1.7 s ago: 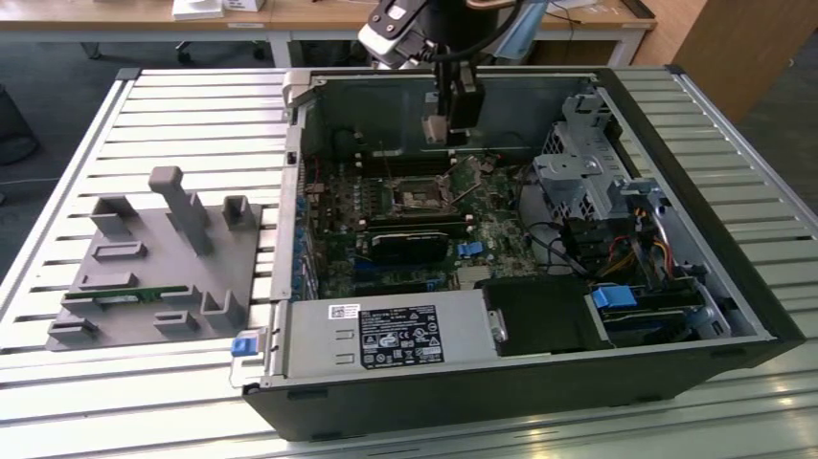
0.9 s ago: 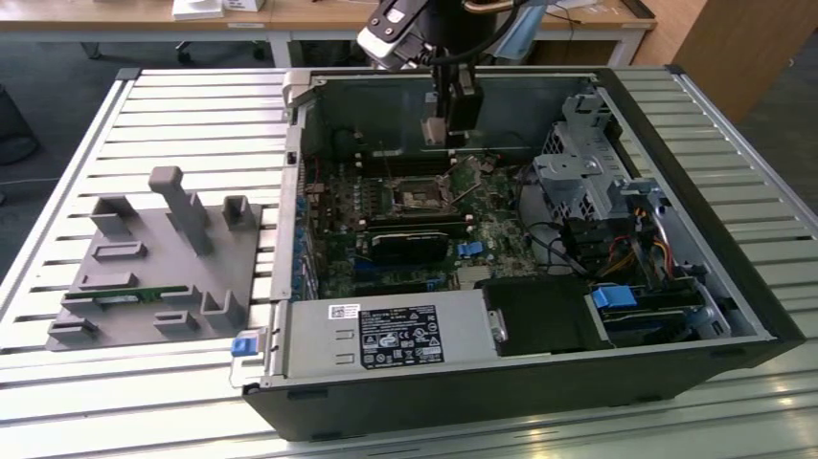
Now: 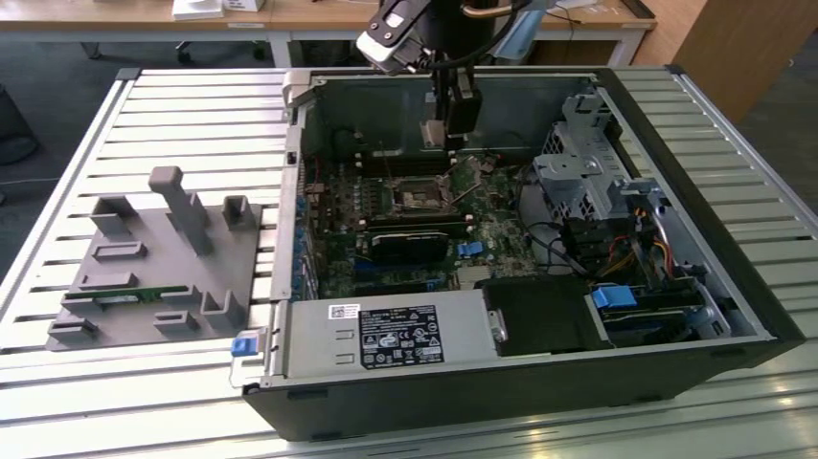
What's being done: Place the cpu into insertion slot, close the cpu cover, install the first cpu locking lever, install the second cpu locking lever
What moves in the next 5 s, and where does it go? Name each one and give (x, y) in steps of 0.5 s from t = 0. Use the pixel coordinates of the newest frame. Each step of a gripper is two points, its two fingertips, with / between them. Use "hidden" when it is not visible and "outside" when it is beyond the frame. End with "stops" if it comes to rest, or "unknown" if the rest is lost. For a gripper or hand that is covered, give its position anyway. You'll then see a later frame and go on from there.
CPU chip: (433, 133) (433, 134) (433, 136) (433, 138) (432, 141) (431, 143) (431, 145) (430, 148) (430, 150) stops
gripper: (451, 161)/(444, 135) (451, 162)/(443, 137) (450, 164)/(443, 139) (450, 165)/(443, 140) (449, 167)/(442, 142) (449, 169)/(442, 144) (448, 171)/(442, 146) (448, 174)/(441, 149) (447, 176)/(441, 151) stops

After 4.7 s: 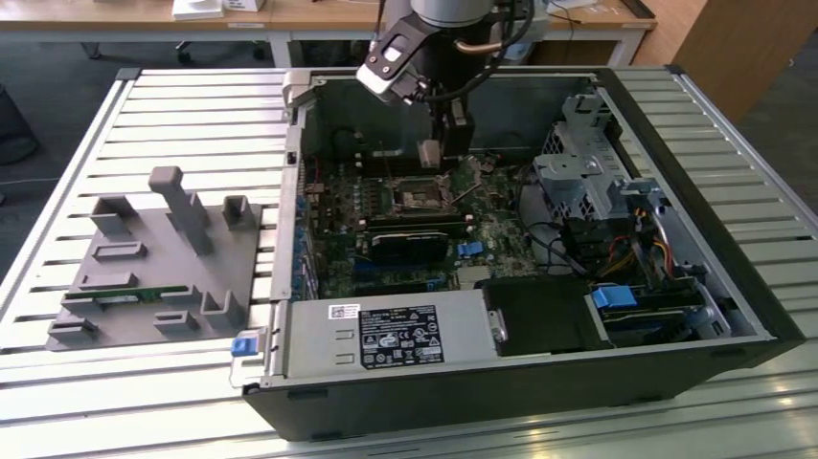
CPU chip: (429, 153) (428, 157) (427, 160) (425, 164) (424, 168) (424, 171) (423, 174) (422, 175) (420, 176) stops
gripper: (447, 179)/(440, 154) (446, 183)/(439, 158) (445, 186)/(438, 161) (443, 190)/(436, 165) (441, 195)/(435, 170) (440, 199)/(434, 175) (440, 200)/(433, 176) (439, 200)/(432, 176) (437, 200)/(430, 177) stops

